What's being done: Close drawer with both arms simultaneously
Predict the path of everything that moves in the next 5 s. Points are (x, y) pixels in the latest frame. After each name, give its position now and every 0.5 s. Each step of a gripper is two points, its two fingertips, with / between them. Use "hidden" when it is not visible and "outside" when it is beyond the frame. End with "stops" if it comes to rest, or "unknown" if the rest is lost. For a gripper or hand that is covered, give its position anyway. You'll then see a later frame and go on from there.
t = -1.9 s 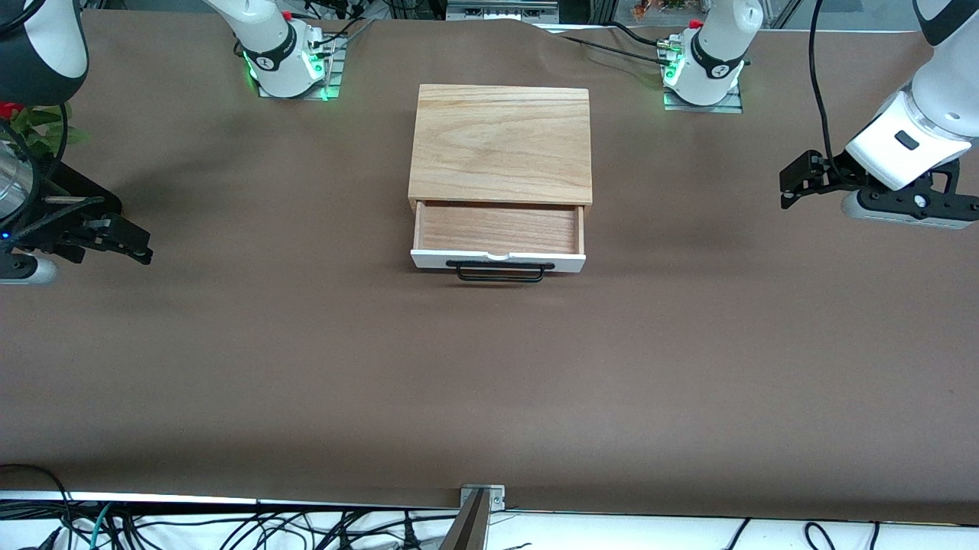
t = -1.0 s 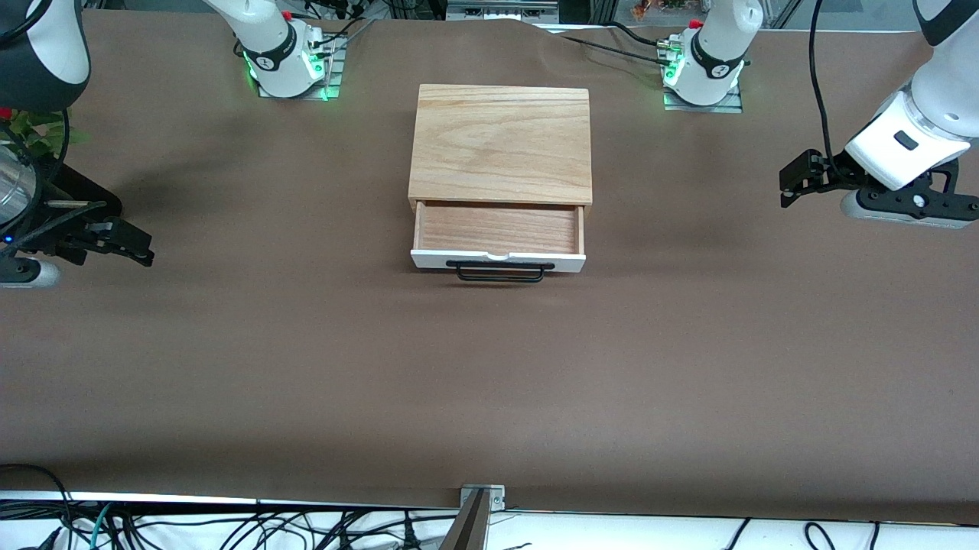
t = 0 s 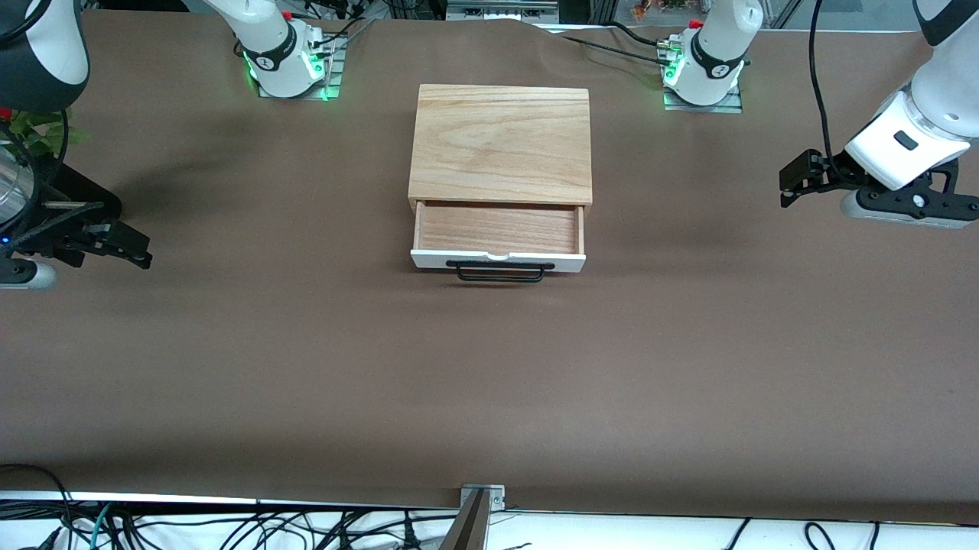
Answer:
robot's left gripper: (783, 202)/(847, 209) (783, 202)/(847, 209) (783, 202)/(847, 209) (783, 202)/(847, 209) (775, 201)/(838, 209) (684, 217)/(738, 234) (618, 255)/(663, 271) (554, 274)/(595, 289) (546, 277)/(585, 291) (539, 271)/(577, 285) (540, 267)/(578, 281)
robot's right gripper: (85, 262)/(147, 264) (85, 262)/(147, 264) (87, 263)/(148, 265) (89, 264)/(150, 265) (144, 271)/(202, 268) (214, 300)/(267, 292) (323, 318)/(370, 305) (374, 309)/(416, 297) (408, 299)/(448, 287) (429, 287)/(468, 274) (430, 280)/(468, 268)

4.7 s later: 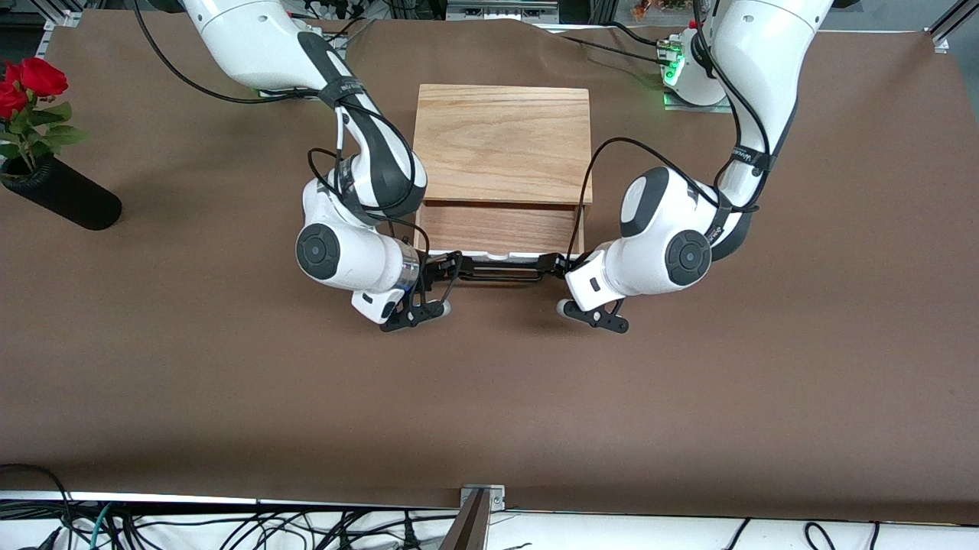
white-fronted wooden drawer with black handle: (499, 229) (499, 223) (500, 213) (500, 201) (500, 192) (500, 184) stops
robot's left gripper: (539, 270)/(577, 284) (541, 263)/(578, 277) (542, 250)/(579, 264) (542, 237)/(579, 252) (540, 225)/(577, 240) (542, 219)/(578, 234) (541, 217)/(578, 232) (543, 220)/(579, 234) (579, 251)/(619, 265) (649, 266)/(701, 284) (781, 240)/(848, 249)
robot's right gripper: (431, 286)/(469, 273) (430, 278)/(468, 265) (437, 260)/(474, 247) (439, 245)/(476, 232) (439, 231)/(475, 217) (445, 224)/(481, 209) (448, 220)/(484, 205) (447, 220)/(483, 205) (447, 231)/(483, 216) (430, 271)/(468, 257) (362, 315)/(405, 297)

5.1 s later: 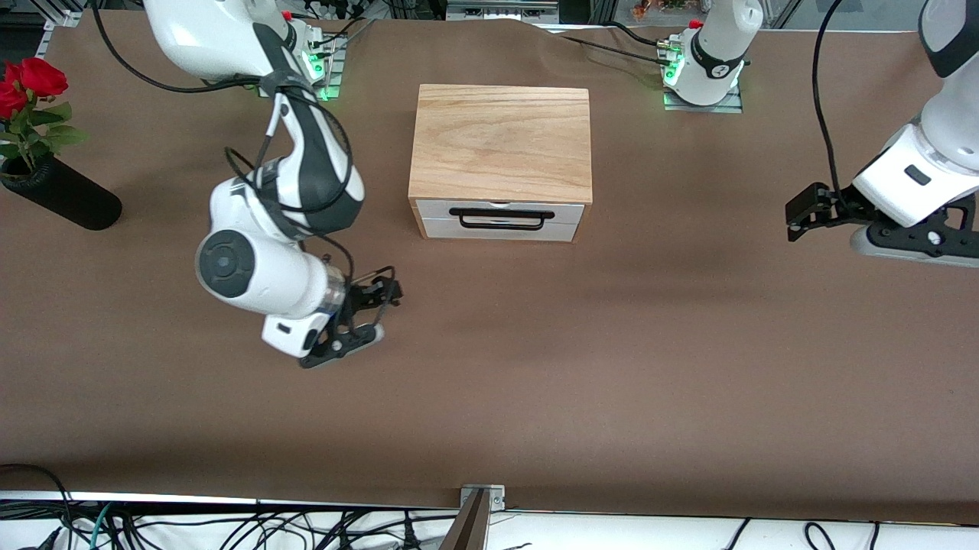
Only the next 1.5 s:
robot's left gripper: (788, 237)/(855, 245) (786, 193)/(849, 199) stops
robot's right gripper: (352, 319)/(396, 301) (278, 341)/(326, 325) (98, 313)/(156, 305) (65, 255)/(128, 253)

